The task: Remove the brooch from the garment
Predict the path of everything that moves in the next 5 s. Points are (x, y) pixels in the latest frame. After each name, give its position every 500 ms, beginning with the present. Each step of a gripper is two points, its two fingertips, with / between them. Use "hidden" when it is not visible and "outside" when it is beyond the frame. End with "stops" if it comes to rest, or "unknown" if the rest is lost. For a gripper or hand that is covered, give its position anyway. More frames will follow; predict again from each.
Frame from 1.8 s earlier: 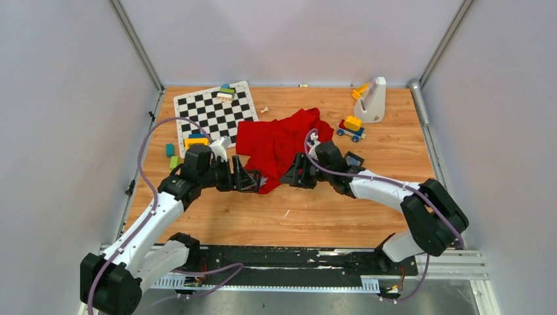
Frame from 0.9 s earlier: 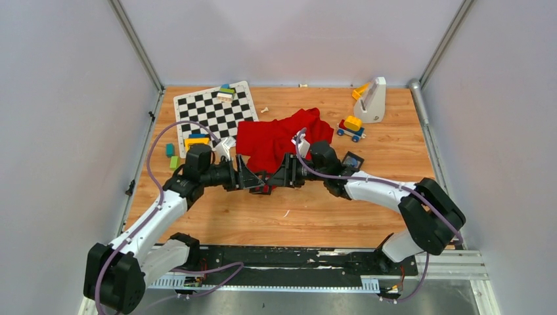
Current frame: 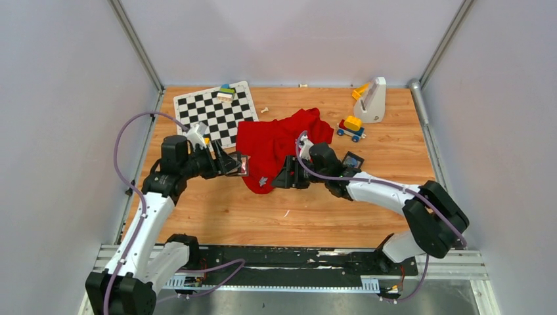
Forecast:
black square display box: (238, 165) (231, 162) (227, 160) (228, 161) (230, 163) (230, 163) stops
robot's right gripper: (272, 183)/(283, 184) (267, 181)/(274, 182) (264, 178)/(269, 180) (264, 178)/(265, 178) (263, 177)/(263, 177) (260, 177)/(265, 178) (259, 179)/(265, 181) (258, 177)/(265, 179) (257, 177)/(263, 177) (258, 180)/(259, 180) (265, 178)/(266, 178)

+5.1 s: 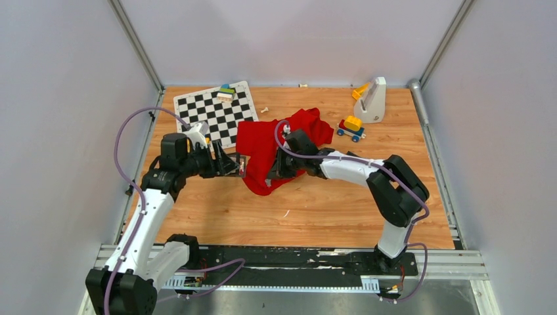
silver brooch: (268, 182) (273, 170) (266, 173) (262, 173) (261, 174) (262, 175) (274, 183) (297, 186) (316, 173) hidden hidden
black square display box: (235, 165) (251, 173) (257, 167) (260, 170) (262, 172) (263, 174) (274, 182) (297, 187) (317, 173) stops
robot's left gripper: (225, 167)/(237, 165) (240, 174)/(249, 169) (246, 168)/(252, 163) (250, 171)/(257, 166) (251, 172)/(257, 167) (251, 173)/(258, 168) (264, 185)/(272, 181) (289, 184)/(299, 181) (309, 170)/(321, 170) (310, 167)/(324, 171) (305, 166)/(323, 175)
robot's right gripper: (268, 176)/(268, 176) (273, 163)/(274, 164) (266, 166)/(266, 166) (261, 165)/(261, 166) (260, 167)/(261, 167) (260, 163)/(265, 165) (288, 153)/(294, 156) (332, 153)/(338, 157) (340, 159)/(347, 162) (343, 159)/(350, 162) (346, 157)/(353, 161)

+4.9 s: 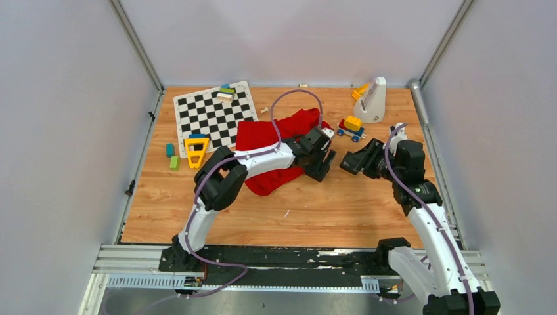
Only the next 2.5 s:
robot's left gripper: (308, 166)/(324, 173) (283, 142)/(305, 150) (202, 151)/(227, 152) (183, 156)/(207, 154) (187, 158)/(211, 158) (184, 146)/(207, 146)
robot's right gripper: (345, 158)/(352, 161) (354, 146)/(372, 151) (363, 149)/(387, 151) (370, 157)/(392, 162) (364, 153)/(387, 156) (364, 154)/(387, 156)

